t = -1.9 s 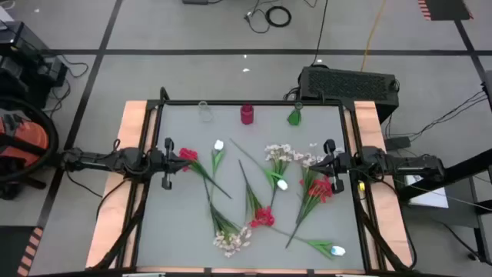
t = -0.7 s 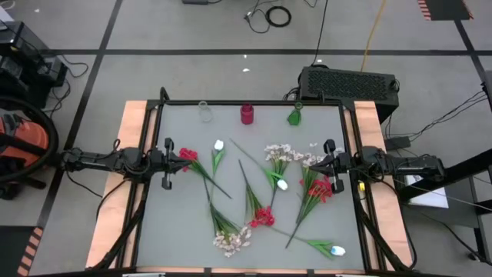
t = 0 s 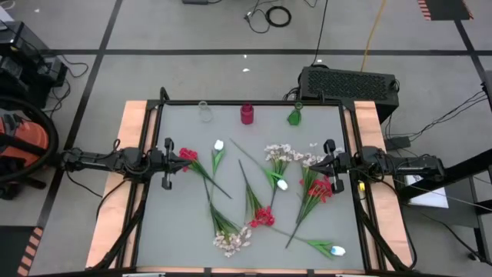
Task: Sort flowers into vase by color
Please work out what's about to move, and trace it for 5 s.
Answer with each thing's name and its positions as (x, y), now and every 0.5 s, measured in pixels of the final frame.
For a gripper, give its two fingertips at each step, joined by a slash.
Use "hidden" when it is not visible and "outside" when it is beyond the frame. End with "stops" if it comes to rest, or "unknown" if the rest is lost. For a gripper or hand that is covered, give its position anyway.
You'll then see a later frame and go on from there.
robot's left gripper: (192, 163)/(192, 163) (192, 163)/(192, 163) (192, 163)/(192, 163) (192, 163)/(192, 163) (192, 163)/(192, 163) (192, 162)/(192, 163) (189, 159)/(189, 159) (183, 145)/(183, 146) (210, 177)/(210, 177) (219, 181)/(219, 181) (221, 181)/(221, 182)
robot's right gripper: (309, 168)/(309, 168) (309, 168)/(309, 168) (309, 168)/(309, 168) (309, 168)/(309, 168) (321, 147)/(321, 147) (280, 151)/(280, 151) (261, 175)/(261, 175) (260, 184)/(260, 184) (259, 185)/(259, 185) (258, 187)/(258, 187) (260, 200)/(260, 200)

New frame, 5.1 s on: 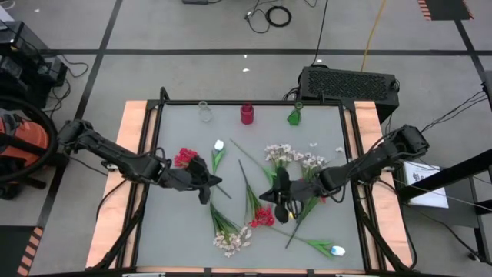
white tulip: (216, 162) (216, 162) (216, 162) (216, 162) (216, 162) (216, 162) (216, 162) (216, 162) (218, 163) (223, 166) (228, 165)
robot's left gripper: (222, 179)/(222, 180) (219, 171)/(220, 171) (219, 163)/(219, 163) (215, 166)/(215, 167) (222, 154)/(222, 154) (218, 163)/(221, 165) (213, 169)/(218, 173) (213, 173)/(219, 177) (213, 174)/(217, 177) (216, 177)/(216, 177) (223, 173)/(223, 174)
robot's right gripper: (259, 197)/(259, 197) (259, 195)/(259, 195) (254, 195)/(254, 195) (261, 197)/(261, 197) (260, 190)/(260, 190) (254, 192)/(254, 192) (250, 190)/(250, 190) (252, 188)/(252, 188) stops

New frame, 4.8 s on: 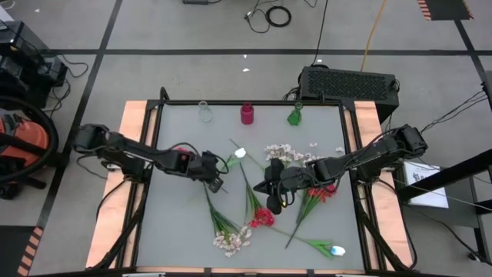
white tulip: (225, 166) (231, 162) (236, 160) (237, 166) (239, 172) (243, 179) (247, 184) (246, 181) (266, 154) (291, 121) (310, 91)
robot's left gripper: (218, 176)/(218, 176) (225, 171)/(225, 171) (231, 170)/(231, 170) (232, 176)/(232, 176) (237, 180)/(237, 180) (245, 186)/(245, 186) (247, 187)/(247, 188) (247, 183)/(247, 187) (240, 176)/(239, 187) (235, 171)/(236, 182) (236, 162)/(236, 172)
robot's right gripper: (254, 190)/(254, 190) (254, 191)/(254, 191) (254, 193)/(254, 193) (249, 186)/(249, 186) (245, 197)/(245, 189) (240, 195)/(241, 183) (241, 192)/(242, 187) (242, 190)/(242, 190) (253, 184)/(253, 184) (296, 124)/(296, 124) (302, 104)/(302, 104)

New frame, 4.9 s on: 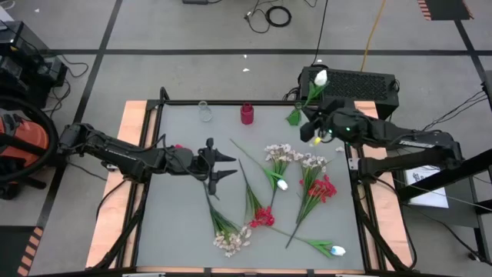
white tulip: (311, 94) (305, 80) (300, 75) (296, 74) (294, 75) (289, 80) (291, 99) (293, 109) stops
robot's left gripper: (236, 161)/(237, 172) (232, 165)/(233, 175) (232, 165)/(233, 176) (232, 165)/(233, 176) (232, 165)/(233, 176) (231, 166)/(232, 176) (231, 166)/(232, 176) (231, 167)/(231, 177) (231, 167)/(231, 177) (211, 173)/(213, 181) (209, 172)/(211, 180)
robot's right gripper: (301, 107)/(301, 107) (305, 91)/(305, 91) (297, 93)/(297, 93) (298, 90)/(298, 90) (296, 91)/(296, 91) (294, 95)/(294, 95) (301, 104)/(306, 100) (310, 108)/(320, 102) (298, 147)/(305, 138) (289, 196)/(295, 184) (289, 204)/(294, 192)

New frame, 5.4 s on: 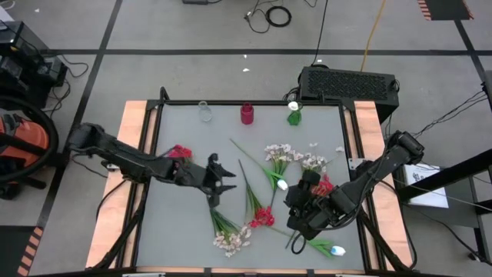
white tulip: (266, 172) (266, 172) (266, 172) (266, 171) (266, 164) (248, 175) (250, 196) (253, 217) (253, 233) (253, 237) (258, 228)
robot's left gripper: (237, 176)/(237, 186) (250, 165)/(250, 175) (255, 158)/(253, 167) (255, 157)/(254, 162) (244, 160)/(244, 160) (222, 172)/(222, 172) (230, 197)/(230, 197) (249, 221)/(249, 222) (248, 227)/(248, 228) (245, 229)/(244, 230) (249, 223)/(249, 224)
robot's right gripper: (285, 200)/(289, 188) (282, 198)/(286, 185) (282, 198)/(286, 186) (280, 199)/(284, 187) (279, 196)/(284, 184) (273, 191)/(278, 179) (258, 197)/(262, 183) (247, 208)/(250, 192) (247, 220)/(247, 202) (253, 235)/(251, 216) (245, 227)/(243, 214)

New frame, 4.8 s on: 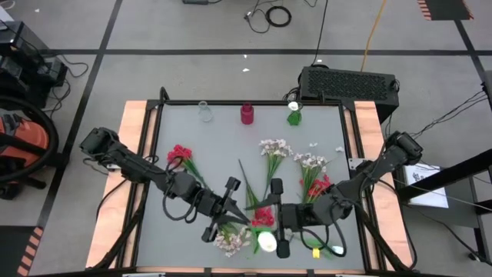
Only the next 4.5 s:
white tulip: (258, 233) (258, 221) (291, 172) (339, 68) (309, 57) (307, 64) (305, 74) (301, 81) stops
robot's left gripper: (249, 224)/(248, 225) (250, 223)/(249, 225) (246, 176)/(246, 196) (237, 160)/(240, 178) (240, 151)/(244, 168) (240, 152)/(243, 168) (240, 152)/(243, 169) (240, 154)/(243, 170) (259, 194)/(253, 212) (282, 226)/(274, 242)
robot's right gripper: (246, 229)/(245, 211) (244, 221)/(244, 220) (275, 163)/(275, 163) (321, 76)/(321, 76) (301, 68)/(301, 68) (301, 74)/(301, 74) (300, 80)/(301, 80) (303, 87)/(309, 84) (317, 102)/(324, 96) (308, 150)/(309, 139)

